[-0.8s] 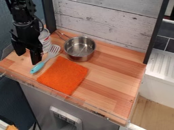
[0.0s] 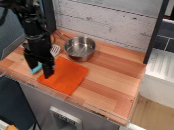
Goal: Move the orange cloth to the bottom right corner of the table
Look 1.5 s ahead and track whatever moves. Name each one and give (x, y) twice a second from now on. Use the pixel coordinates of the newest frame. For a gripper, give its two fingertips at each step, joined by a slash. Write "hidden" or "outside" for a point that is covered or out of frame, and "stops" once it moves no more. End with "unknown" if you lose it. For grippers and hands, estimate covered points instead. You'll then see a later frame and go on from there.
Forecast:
orange cloth: (63, 76) (63, 76) (82, 79) (107, 93)
black robot gripper: (34, 68)/(48, 78) (47, 72)/(61, 82) (67, 77)/(82, 88) (92, 90)/(110, 103)

